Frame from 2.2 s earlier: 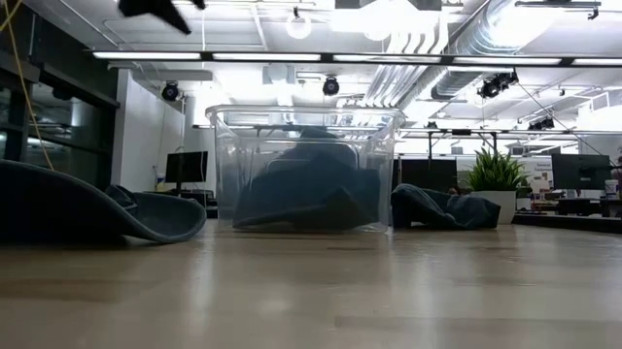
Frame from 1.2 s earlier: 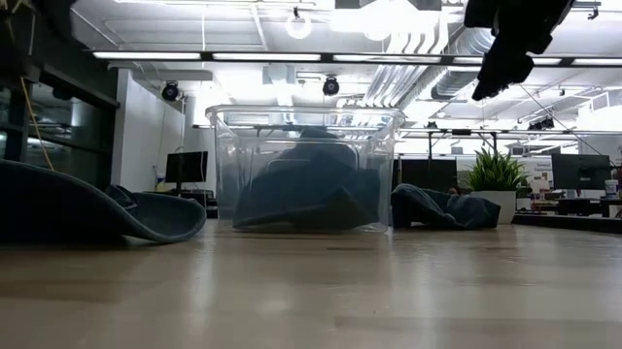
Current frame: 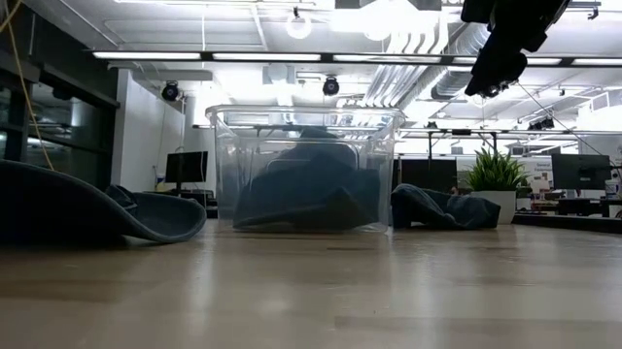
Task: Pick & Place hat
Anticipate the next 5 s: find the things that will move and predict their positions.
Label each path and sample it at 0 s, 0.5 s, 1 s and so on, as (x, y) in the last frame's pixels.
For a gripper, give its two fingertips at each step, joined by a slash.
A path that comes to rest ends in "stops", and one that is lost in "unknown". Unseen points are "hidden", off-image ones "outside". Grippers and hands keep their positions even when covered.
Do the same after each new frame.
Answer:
dark blue baseball cap: (83, 204) (83, 204) (83, 203) (83, 201) (79, 200) (71, 185) (97, 112) (158, 66) (244, 39) (329, 12) (365, 5)
robot's left gripper: outside outside outside (22, 185)/(18, 207) (17, 207)/(20, 221) outside (84, 92)/(85, 92) outside outside outside outside
robot's right gripper: (471, 76)/(466, 95) (472, 76)/(466, 94) (470, 76)/(465, 94) (470, 76)/(465, 94) (470, 75)/(465, 94) (470, 72)/(465, 93) (480, 57)/(470, 84) (504, 29)/(483, 64) outside/(444, 7) outside outside

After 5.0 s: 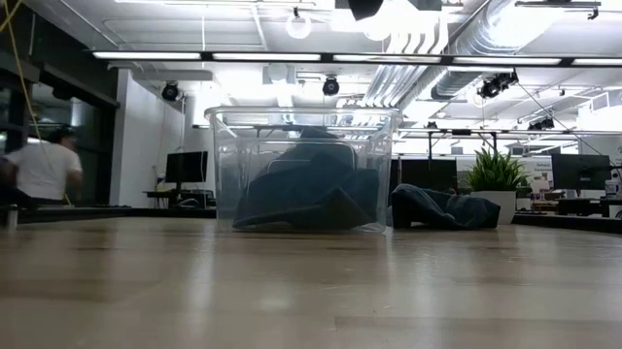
dark blue baseball cap: (365, 5) (375, 6) (372, 6) (381, 3) (381, 5) (376, 8) (400, 21) (403, 21) (391, 17) (332, 31) (274, 35)

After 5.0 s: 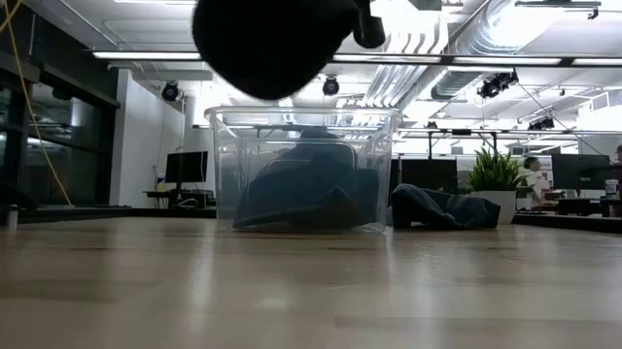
dark blue baseball cap: (274, 35) (288, 44) (302, 52) (313, 68) (315, 68) (314, 53) (314, 39) (318, 40) (323, 41) (328, 43) (319, 58)
robot's left gripper: outside outside (272, 1)/outside outside outside/(307, 4) (287, 10)/(298, 14) (284, 24)/(295, 32) (289, 27)/(299, 34) (295, 31)/(296, 31) (293, 38)/(293, 38) (285, 58)/(285, 58)
robot's right gripper: outside (311, 5)/(311, 5) (316, 20)/(316, 20) (325, 36)/(325, 36) (326, 36)/(326, 36) (323, 21)/(323, 21) outside outside outside outside outside

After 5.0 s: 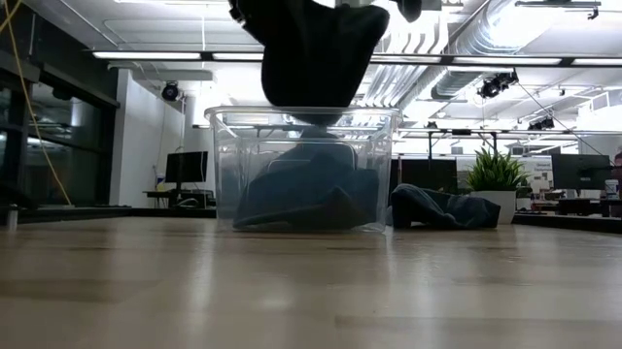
dark blue baseball cap: (319, 58) (319, 60) (321, 59) (322, 57) (322, 56) (323, 56) (320, 61) (332, 60) (286, 30) (283, 10) hidden
robot's left gripper: (285, 58)/(285, 58) (287, 62)/(287, 62) (287, 62)/(287, 62) (289, 61)/(289, 61) (289, 61)/(289, 61) (289, 61)/(289, 61) (288, 61)/(288, 61) (258, 41)/(259, 43) outside outside outside
robot's right gripper: outside outside/(369, 7) outside/(361, 17) (342, 1)/(343, 23) (328, 31)/(330, 52) (335, 45)/(335, 48) (337, 51)/(337, 51) (339, 48)/(339, 48) outside outside outside

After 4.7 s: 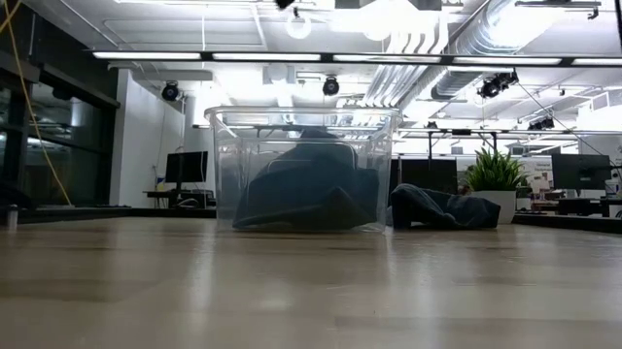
dark blue baseball cap: (284, 2) hidden hidden hidden hidden hidden hidden hidden hidden (345, 45) (340, 76)
robot's left gripper: outside outside outside outside outside outside outside outside outside (281, 17)/(281, 16) (267, 63)/(268, 62)

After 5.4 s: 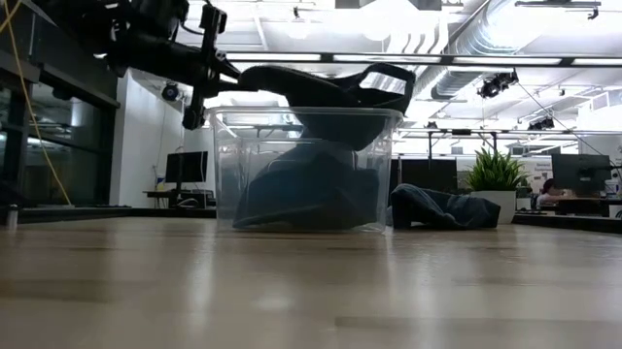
dark blue baseball cap: (335, 101) (318, 126) (306, 143) (304, 150) (303, 152) (303, 152) (303, 152) (301, 154) (300, 157) (299, 161) (297, 166)
robot's left gripper: (260, 87)/(260, 86) (245, 121)/(249, 114) (246, 110)/(251, 94) (236, 81)/(240, 66) (237, 72)/(239, 56) (242, 39)/(242, 24) (240, 40)/(240, 25) (240, 40)/(240, 25) (239, 46)/(239, 31) stops
robot's right gripper: outside outside outside outside/(371, 6) (370, 35)/(370, 35) (361, 88)/(361, 88) (364, 102)/(364, 102) (346, 127)/(346, 127) (318, 132)/(318, 132) (298, 118)/(298, 118) (297, 125)/(297, 125)

